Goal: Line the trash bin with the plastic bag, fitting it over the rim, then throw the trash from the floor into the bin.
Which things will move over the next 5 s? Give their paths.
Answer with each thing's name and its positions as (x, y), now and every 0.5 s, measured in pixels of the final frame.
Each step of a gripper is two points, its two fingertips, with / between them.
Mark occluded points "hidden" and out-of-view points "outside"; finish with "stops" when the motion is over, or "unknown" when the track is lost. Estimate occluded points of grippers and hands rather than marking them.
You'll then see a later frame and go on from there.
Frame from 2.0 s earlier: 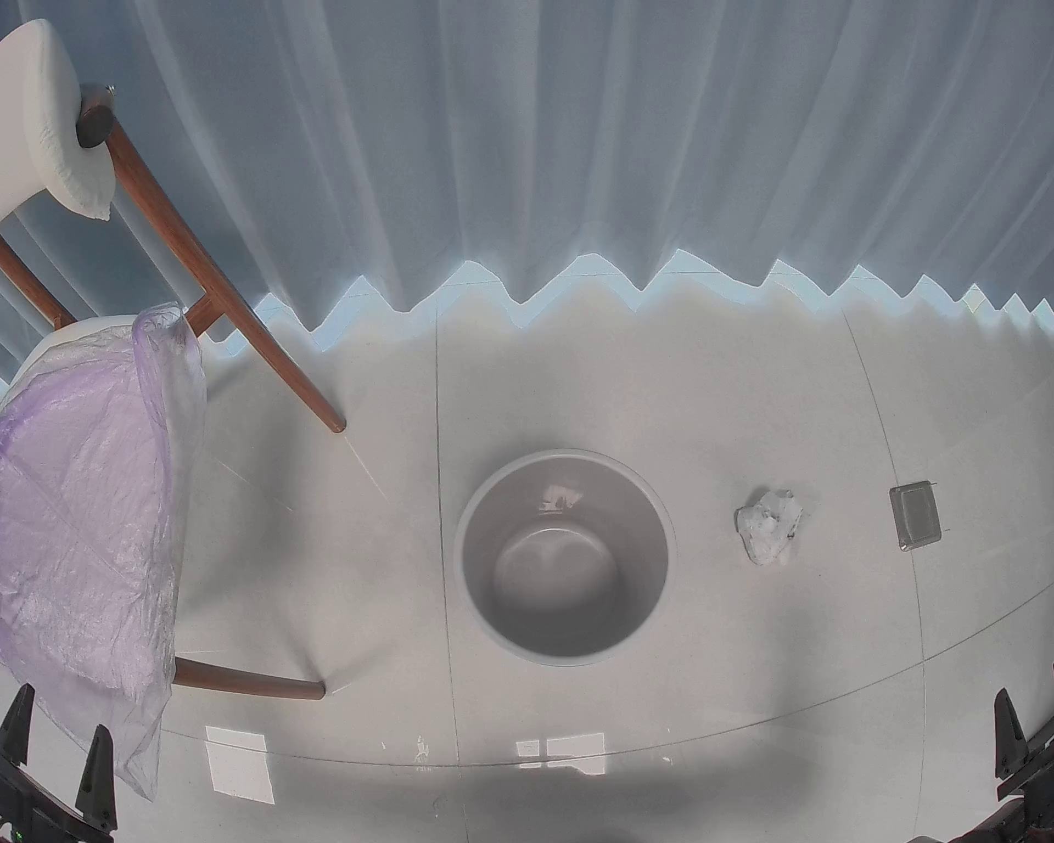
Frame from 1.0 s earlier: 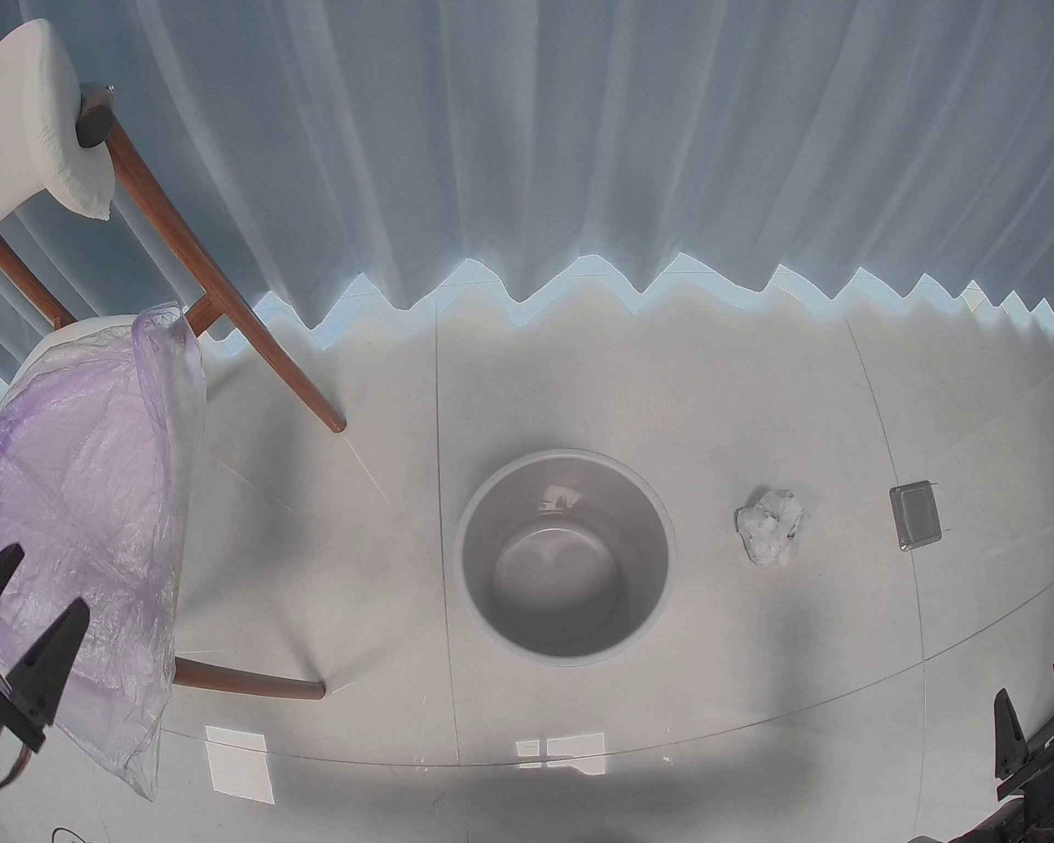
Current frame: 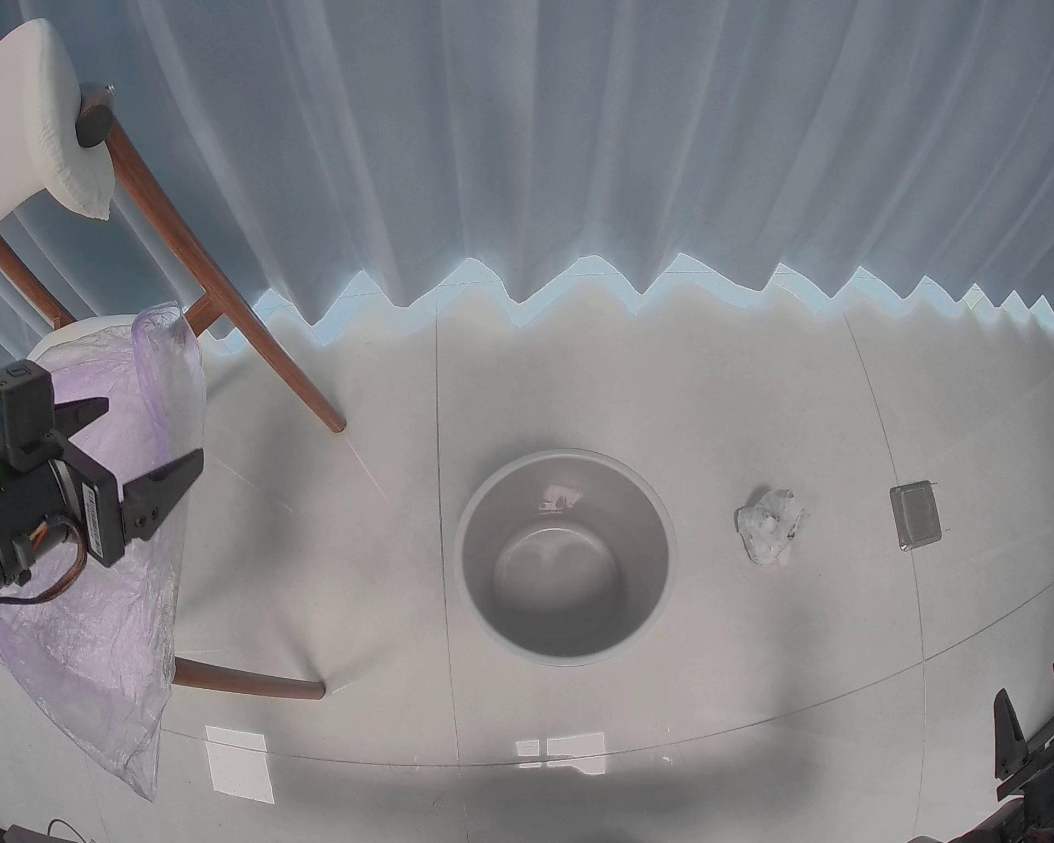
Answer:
purple plastic bag: (89, 527) (89, 527) (89, 527) (89, 527) (89, 527) (97, 529) (119, 537) (115, 543) (138, 549) (179, 557) (259, 559)
robot's left gripper: (107, 405)/(196, 456) (80, 470)/(169, 536) (107, 454)/(200, 521) (113, 461)/(199, 533) (113, 475)/(179, 533) (179, 482)/(184, 485) (210, 483)/(215, 486) (180, 535)/(184, 537) (166, 537)/(169, 538) (207, 552)/(208, 556) (327, 498)/(329, 502)

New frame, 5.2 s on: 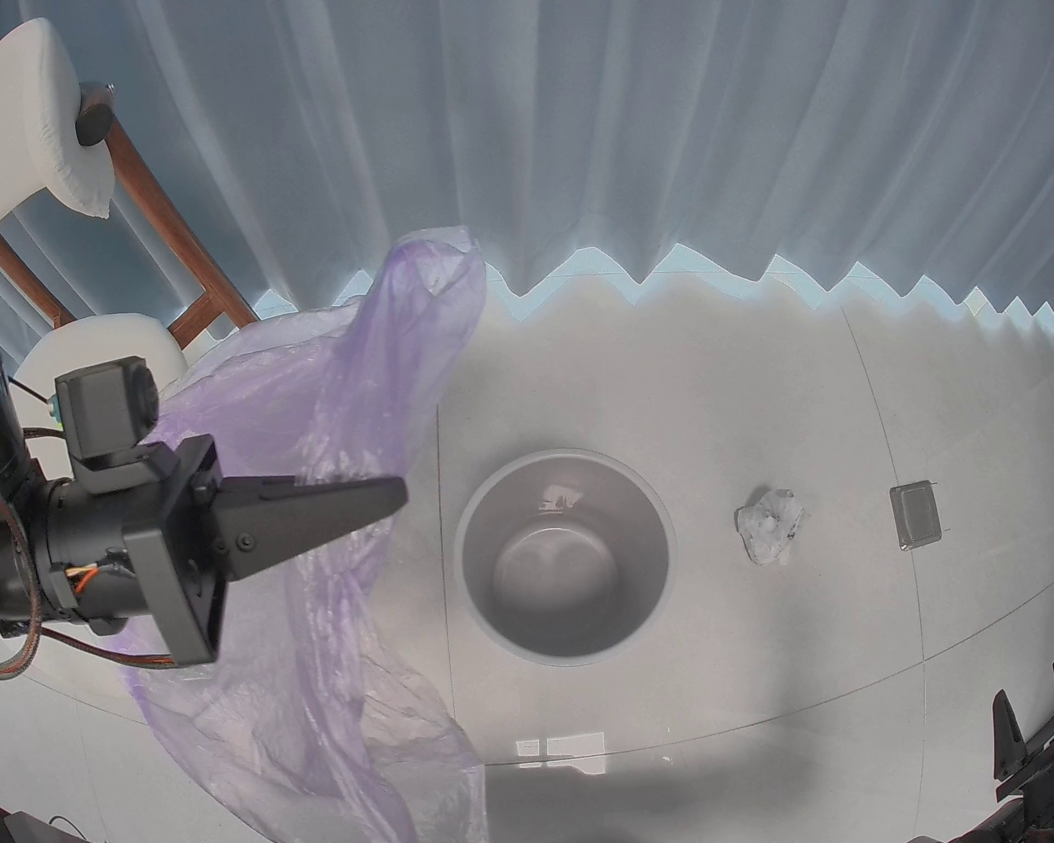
purple plastic bag: (301, 558) (432, 540) (557, 519) (620, 523) (598, 539) (555, 558) (532, 581) (503, 593) stops
robot's left gripper: (392, 487)/(395, 491) (596, 466)/(601, 472) (685, 429)/(692, 433) (671, 481)/(677, 486) (578, 567)/(583, 571) (479, 497)/(483, 500) (458, 523)/(462, 527) (459, 508)/(464, 512) (462, 509)/(467, 513) (464, 527)/(469, 531) (470, 523)/(475, 527)
robot's right gripper: (1002, 696)/outside (1002, 696)/outside (1001, 696)/outside (1002, 696)/outside (1001, 696)/outside (1002, 696)/outside (1001, 696)/outside (1002, 695)/outside (999, 698)/outside (1001, 696)/outside (1016, 625)/outside

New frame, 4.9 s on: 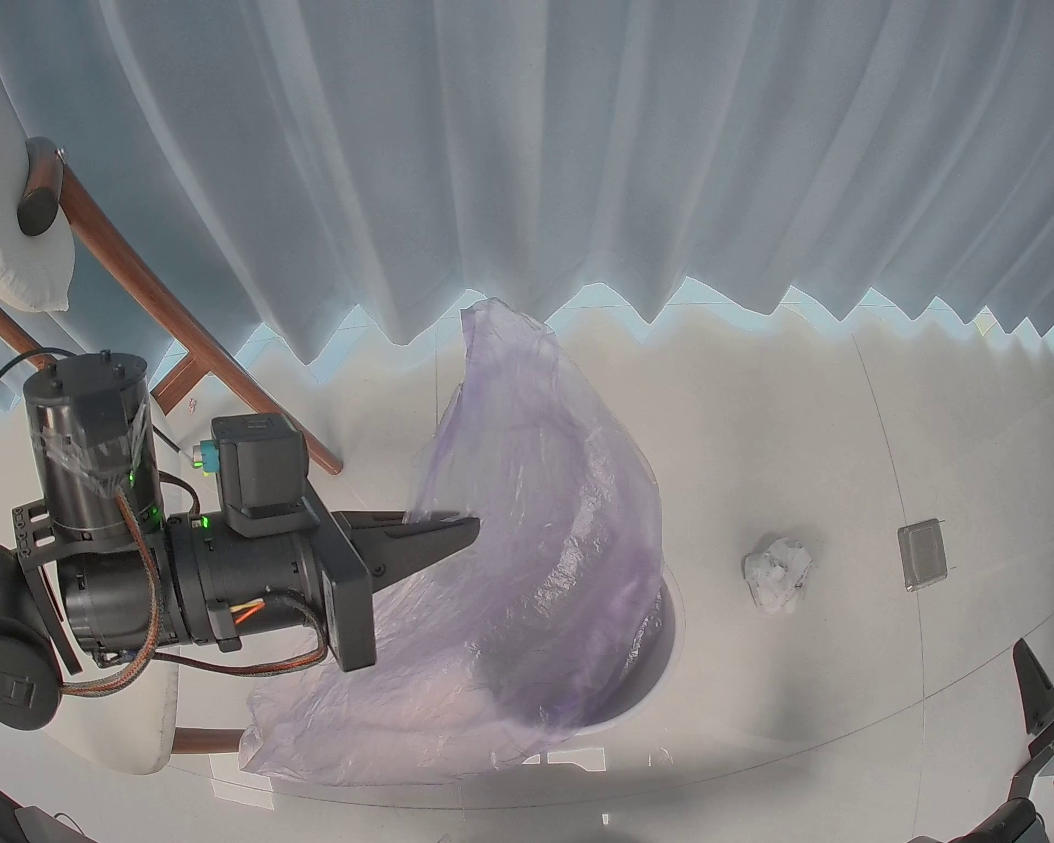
purple plastic bag: (497, 589) (501, 589) (496, 594) (496, 596) (494, 598) (494, 598) (492, 599) (492, 599) (492, 601) (490, 604) (485, 607)
robot's left gripper: (469, 522)/(474, 527) (476, 524)/(481, 529) (473, 548)/(478, 552) (473, 557)/(477, 561) (472, 564)/(476, 568) (471, 568)/(476, 572) (471, 572)/(475, 577) stops
robot's right gripper: (1019, 646)/outside (945, 596)/(995, 577) (860, 605)/(923, 568) (847, 572)/(915, 529) (816, 574)/(884, 532) (787, 551)/(855, 511) (750, 498)/(818, 465) (727, 460)/(748, 452) (693, 459)/(697, 457) (637, 488)/(641, 486) (596, 549)/(601, 547)

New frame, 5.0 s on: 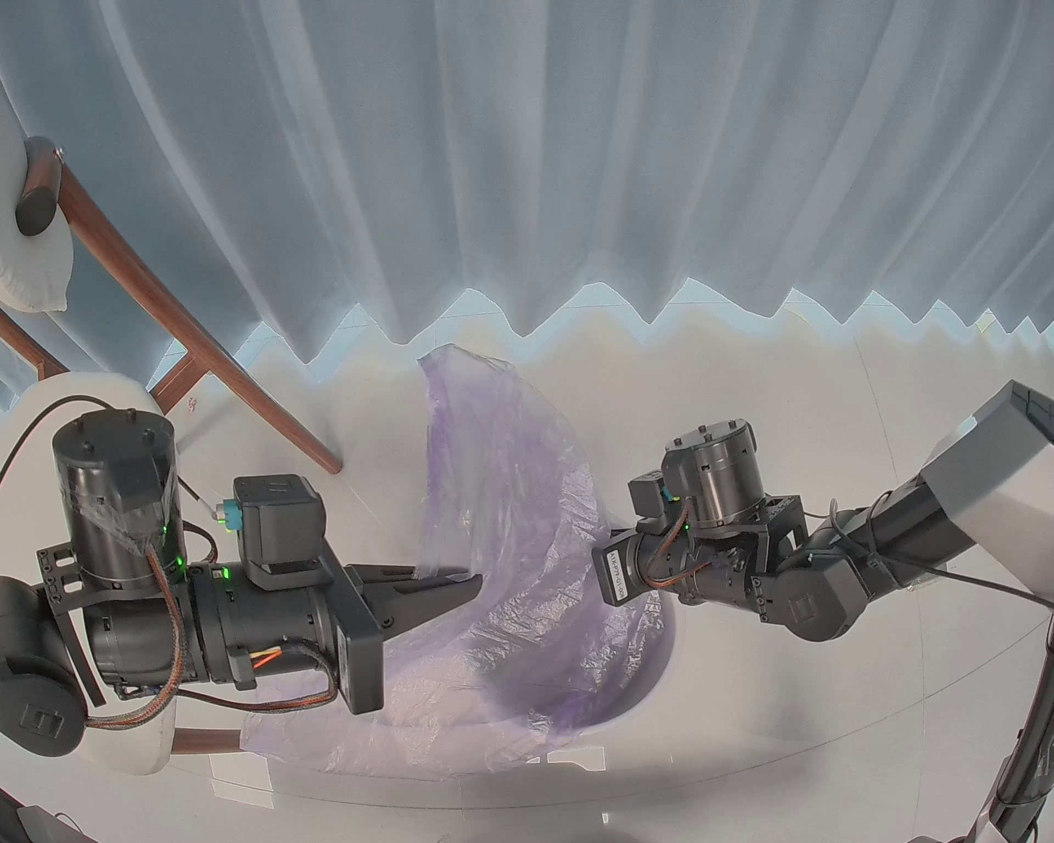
purple plastic bag: (486, 606) (474, 623) (473, 636) (481, 636) (486, 636) (497, 634) (504, 629) (514, 623) (529, 609) (544, 590) (548, 598)
robot's left gripper: (472, 578)/(477, 583) (474, 579)/(479, 583) (476, 582)/(480, 587) (484, 587)/(489, 591) (507, 569)/(512, 573) (532, 531)/(536, 535) (544, 510)/(549, 514) (548, 509)/(553, 513) (546, 511)/(551, 514) (544, 523)/(548, 527) (541, 575)/(546, 579)
robot's right gripper: (598, 545)/(602, 543) (556, 594)/(560, 591) (589, 582)/(594, 580) (689, 649)/(694, 646) (642, 747)/(646, 742) (552, 775)/(556, 771) outside/(517, 842) (464, 821)/(468, 817) (526, 693)/(530, 690) (576, 663)/(580, 660) (549, 692)/(553, 690)

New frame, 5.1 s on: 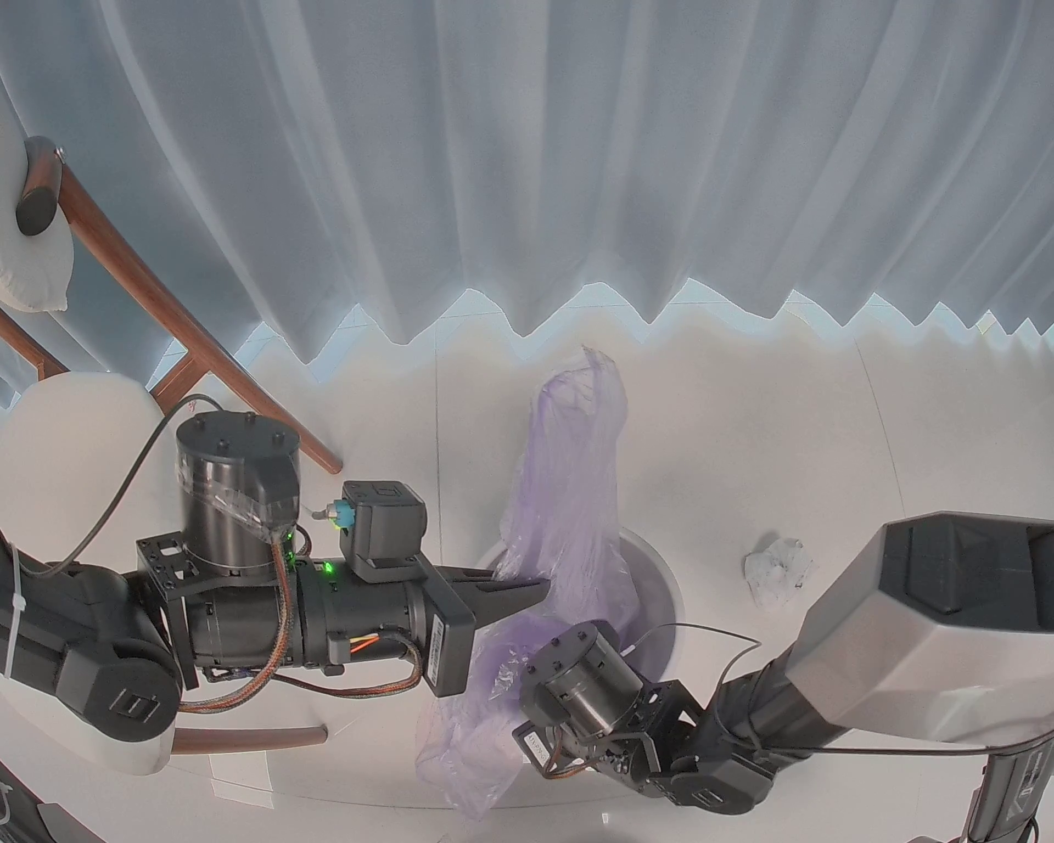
purple plastic bag: (548, 603) (556, 603) (573, 611) (584, 613) (593, 614) (596, 615) (598, 617) (601, 616) (606, 611) (613, 604) (621, 597)
robot's left gripper: (542, 583)/(546, 587) (549, 604)/(553, 608) (624, 697)/(628, 702) (632, 705)/(636, 710) (630, 701)/(634, 705) (625, 700)/(630, 704) (615, 709)/(619, 714) (599, 690)/(621, 713) (532, 653)/(616, 729) (454, 642)/(538, 704) (431, 651)/(513, 707)
robot's right gripper: (545, 702)/(550, 699) (625, 766)/(630, 761) (766, 652)/(771, 649) (699, 539)/(797, 508) (672, 605)/(775, 561) (668, 610)/(769, 569) (643, 586)/(735, 554) (688, 582)/(694, 579) (712, 521)/(717, 520) (734, 500)/(739, 500) (745, 510)/(749, 510)

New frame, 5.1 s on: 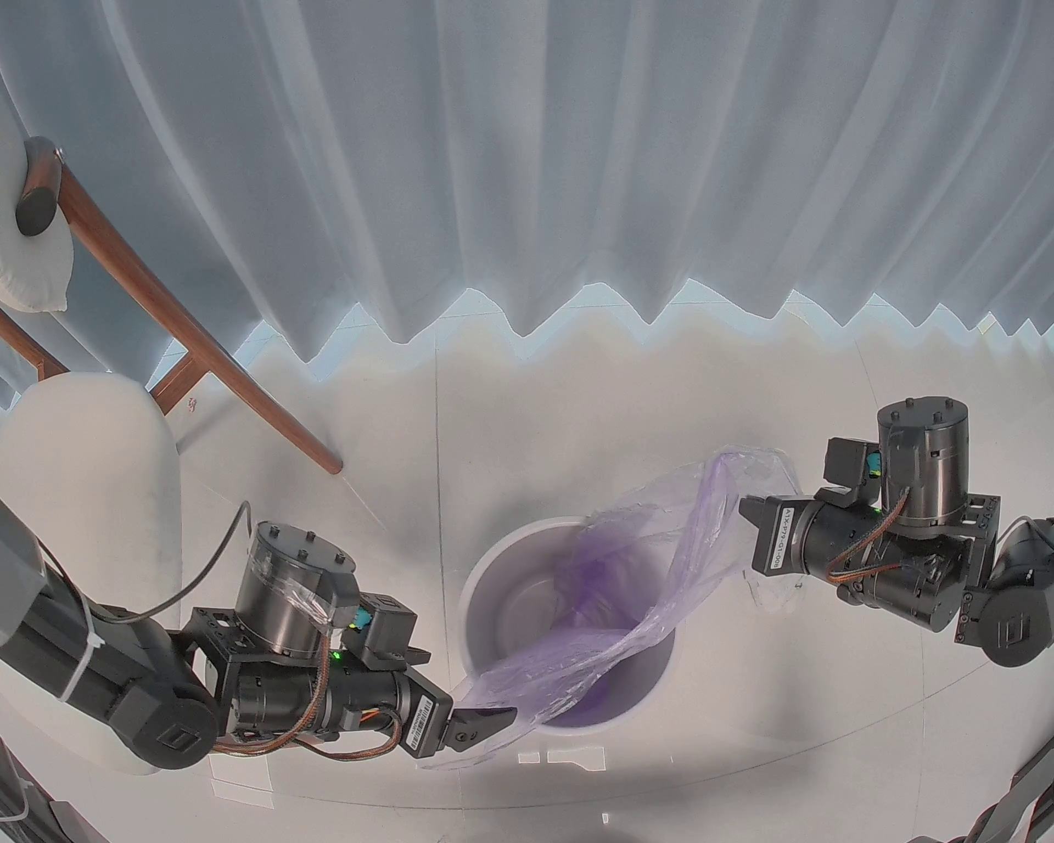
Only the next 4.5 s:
purple plastic bag: (622, 596) (622, 596) (616, 592) (590, 599) (576, 595) (575, 577) (568, 574) (567, 561) (566, 564) (564, 572)
robot's left gripper: (431, 657)/(512, 712) (432, 665)/(510, 712) (483, 636)/(487, 637) (435, 634)/(439, 635) (434, 621)/(438, 623) (462, 537)/(466, 537) (445, 572)/(449, 572) (425, 556)/(429, 555) (419, 590)/(423, 588) (421, 608)/(425, 607)
robot's right gripper: (746, 508)/(751, 508) (752, 504)/(756, 504) (748, 508)/(753, 508) (714, 544)/(718, 543) (675, 579)/(680, 578) (714, 528)/(719, 528) (716, 489)/(720, 490) (717, 482)/(720, 482) (714, 498)/(718, 499) (704, 500)/(707, 500)

